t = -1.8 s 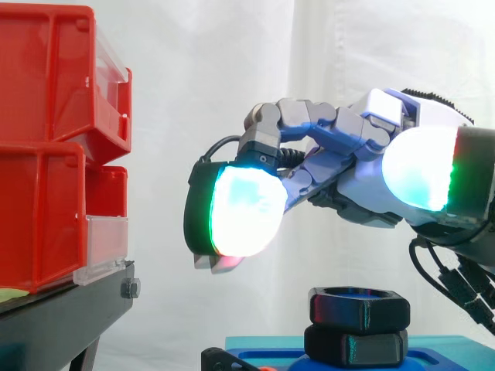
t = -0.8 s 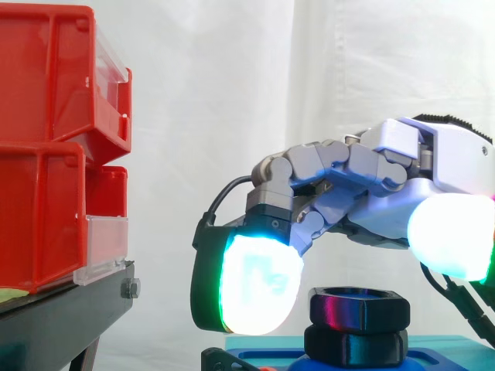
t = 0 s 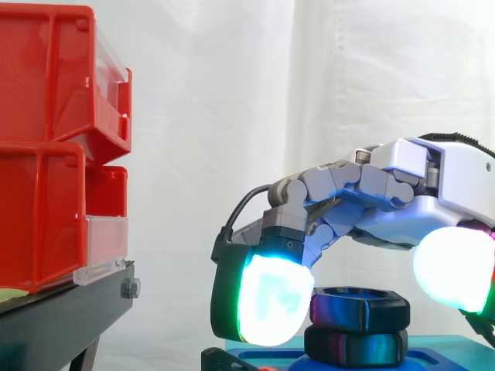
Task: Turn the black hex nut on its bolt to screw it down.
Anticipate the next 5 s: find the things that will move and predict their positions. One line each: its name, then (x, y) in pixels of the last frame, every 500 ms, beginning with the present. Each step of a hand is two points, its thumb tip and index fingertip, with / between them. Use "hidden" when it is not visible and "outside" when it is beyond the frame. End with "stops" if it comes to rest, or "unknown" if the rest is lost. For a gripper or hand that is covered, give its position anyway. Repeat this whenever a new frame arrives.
robot hand with glowing fingertips: (425, 274)/(279, 334) (426, 271)/(284, 324) (427, 268)/(289, 314) (428, 266)/(294, 304) (427, 216)/(294, 254) (422, 203)/(281, 249) (415, 215)/(258, 274) (419, 232)/(264, 289) (425, 251)/(277, 301) (432, 270)/(290, 313) (433, 272)/(302, 310)

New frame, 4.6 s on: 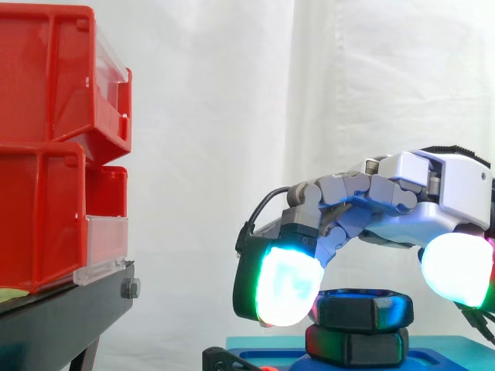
robot hand with glowing fingertips: (433, 274)/(293, 315) (433, 271)/(304, 309) (425, 216)/(293, 255) (430, 215)/(280, 260) (439, 275)/(274, 321) (440, 313)/(272, 356) (446, 315)/(276, 363) (449, 311)/(282, 362) (450, 309)/(288, 359) (443, 304)/(289, 346) (441, 304)/(286, 333)

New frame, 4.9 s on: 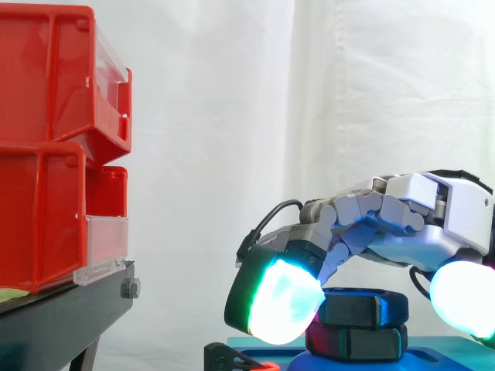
robot hand with glowing fingertips: (441, 304)/(287, 335) (441, 306)/(285, 328) (415, 339)/(289, 332) (366, 277)/(277, 289) (406, 307)/(275, 294) (411, 318)/(269, 298) (414, 333)/(275, 311) (415, 340)/(281, 323) (415, 346)/(283, 326) (415, 345)/(283, 325) (417, 346)/(282, 321)

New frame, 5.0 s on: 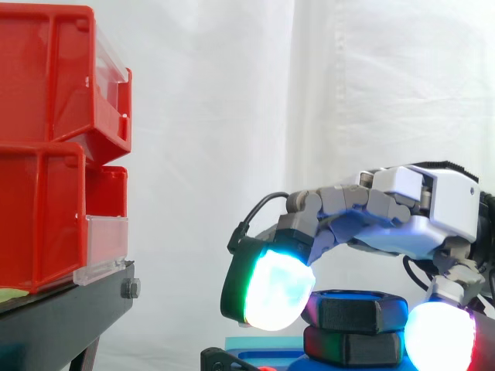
robot hand with glowing fingertips: (417, 346)/(282, 321) (446, 247)/(307, 234) (476, 198)/(364, 192) (493, 201)/(438, 194) outside (493, 205)/(493, 208) (493, 205)/(493, 210) (493, 198)/(487, 196) (493, 187)/(482, 178) (493, 178)/(482, 167) (493, 174)/(481, 162)

